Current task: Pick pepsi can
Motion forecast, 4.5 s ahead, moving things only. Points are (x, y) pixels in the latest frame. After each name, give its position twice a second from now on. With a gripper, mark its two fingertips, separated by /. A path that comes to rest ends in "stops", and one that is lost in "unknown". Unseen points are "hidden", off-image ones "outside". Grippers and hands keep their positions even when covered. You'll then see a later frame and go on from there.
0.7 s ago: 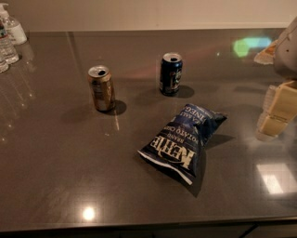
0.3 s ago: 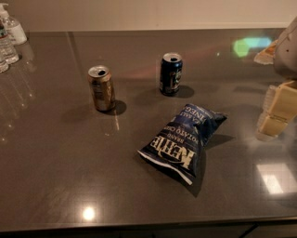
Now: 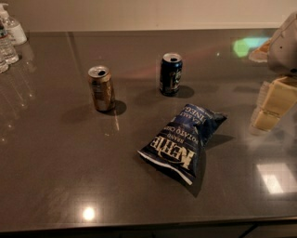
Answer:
blue Pepsi can: (171, 74) (171, 74) (171, 74) (171, 74) (171, 74) (171, 74) (171, 74) (170, 74) (170, 72) (169, 68)
robot gripper: (257, 132)/(251, 57) (239, 117)/(240, 51) (220, 102)/(226, 46) (202, 91)/(212, 43) (187, 87)/(199, 45) (179, 87)/(192, 45) (174, 85)/(188, 46) (170, 79)/(183, 49) (168, 73)/(177, 53) (168, 68)/(174, 52)

